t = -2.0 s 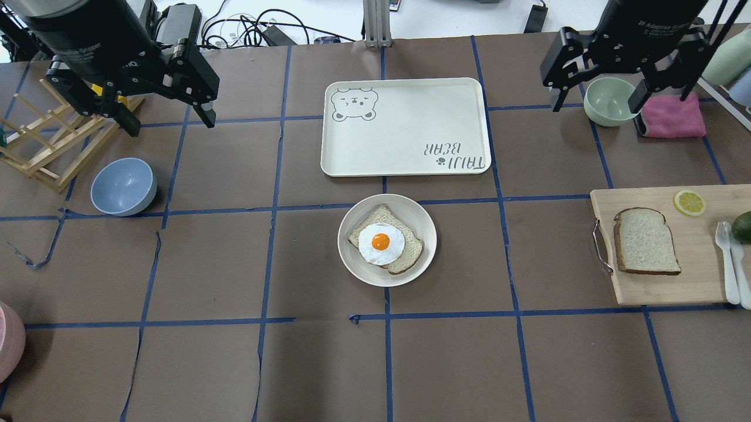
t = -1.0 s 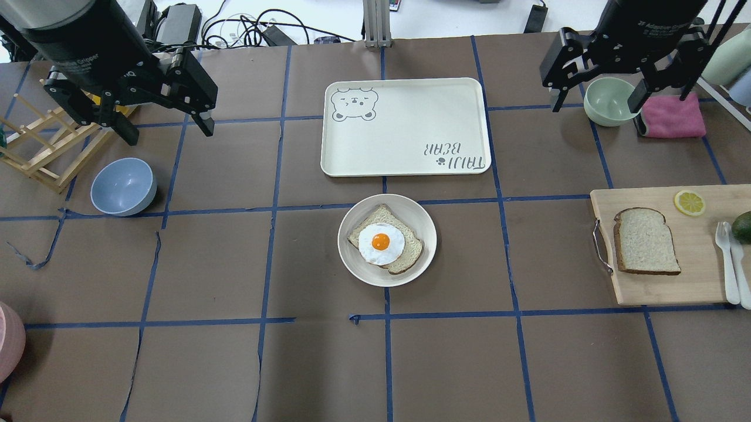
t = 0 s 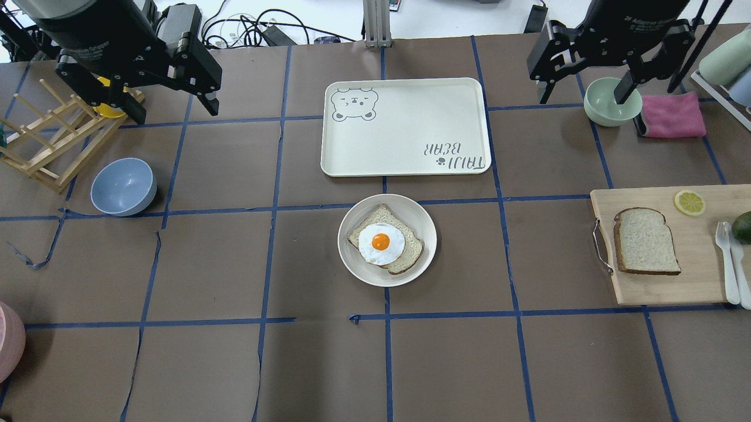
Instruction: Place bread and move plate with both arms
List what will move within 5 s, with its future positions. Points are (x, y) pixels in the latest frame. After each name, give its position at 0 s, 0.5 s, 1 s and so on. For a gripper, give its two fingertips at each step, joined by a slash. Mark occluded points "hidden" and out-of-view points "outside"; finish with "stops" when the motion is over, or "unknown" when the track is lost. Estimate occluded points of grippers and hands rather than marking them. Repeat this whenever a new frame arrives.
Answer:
robot's right gripper: (544, 98)/(614, 99) (537, 102)/(607, 102) (539, 103)/(610, 102) (560, 110)/(632, 105) (565, 130)/(632, 127) (594, 150)/(651, 157) (607, 167)/(650, 176) (607, 176)/(646, 184) (604, 190)/(639, 197) (610, 205)/(642, 211) (614, 213)/(639, 219)

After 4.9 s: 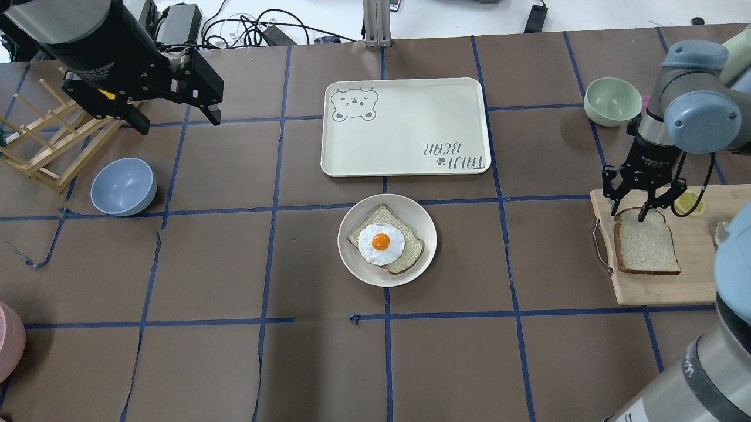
plain bread slice: (647, 241) (646, 237) (645, 233) (640, 224) (582, 198) (466, 194) (419, 222) (388, 238) (384, 239) (390, 239) (394, 238)
robot's left gripper: (150, 129)/(216, 120) (150, 129)/(216, 120) (150, 129)/(215, 119) (148, 117)/(213, 107) (149, 91)/(214, 82) (154, 92)/(218, 82) (154, 99)/(218, 90) stops
robot's right gripper: (613, 211)/(642, 217) (621, 217)/(628, 219) (625, 214)/(627, 215) (629, 200)/(631, 200) (580, 162)/(582, 163) (453, 161)/(455, 162) (389, 192)/(390, 193) (381, 206)/(382, 207) (379, 207)/(380, 208) (372, 190)/(396, 205) (408, 145)/(455, 163)

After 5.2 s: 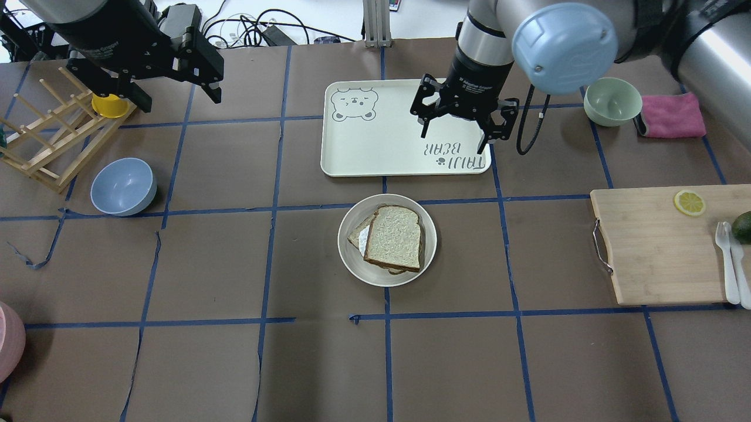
robot's left gripper: (152, 108)/(217, 98) (154, 119)/(218, 110) (154, 118)/(218, 109) (156, 99)/(219, 89) (161, 92)/(223, 83) (185, 105)/(243, 94) (256, 166)/(308, 154) (291, 224)/(337, 216) (301, 244)/(345, 236) (312, 248)/(354, 240) (314, 251)/(356, 243)
robot's right gripper: (429, 134)/(480, 149) (471, 126)/(527, 125) (481, 131)/(539, 128) (498, 128)/(557, 126) (521, 125)/(580, 122) (518, 135)/(578, 132) (511, 139)/(570, 135) stops

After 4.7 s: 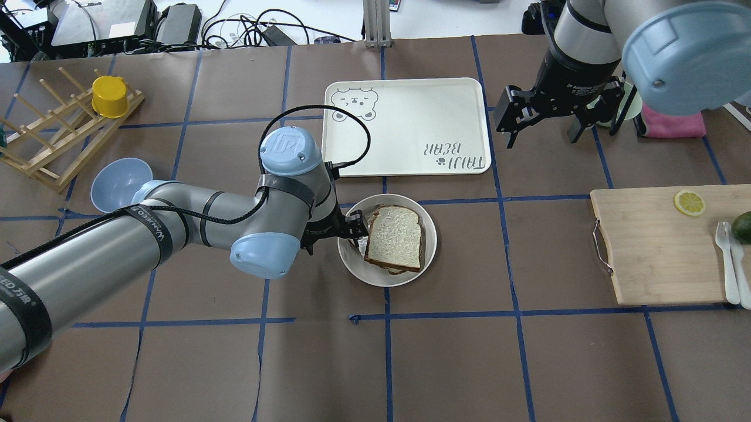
plain bread slice: (394, 238) (394, 238) (393, 238) (391, 238) (394, 227) (399, 206) (404, 186) (410, 142) (413, 129) stops
round white plate: (387, 239) (387, 239) (386, 240) (384, 240) (386, 229) (390, 208) (394, 187) (399, 143) (403, 130) stops
bread slice with fried egg: (385, 240) (385, 240) (383, 240) (382, 240) (384, 229) (388, 209) (392, 188) (397, 145) (401, 131) stops
robot's left gripper: (314, 251)/(355, 243) (316, 251)/(355, 244) (323, 251)/(350, 246) (332, 250)/(342, 248) (338, 239)/(340, 239) (344, 227)/(346, 227) (346, 202)/(348, 201) (351, 146)/(353, 146) (359, 130)/(360, 129) (361, 138)/(362, 138) (358, 140)/(366, 138)

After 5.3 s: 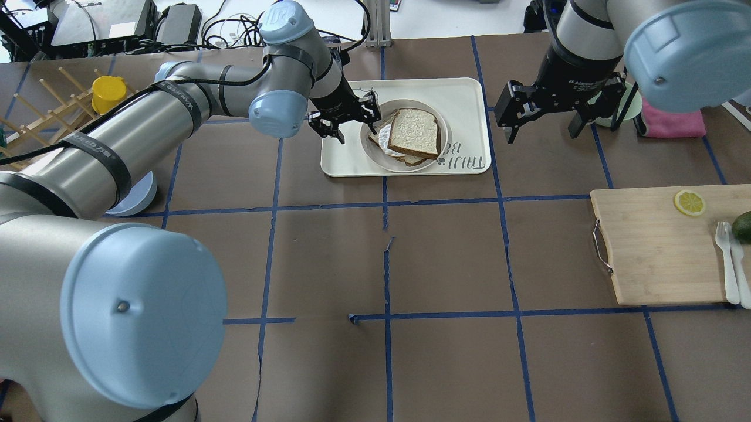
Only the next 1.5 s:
robot's left gripper: (346, 139)/(372, 131) (303, 145)/(349, 134) (248, 155)/(308, 144) (211, 148)/(274, 144)

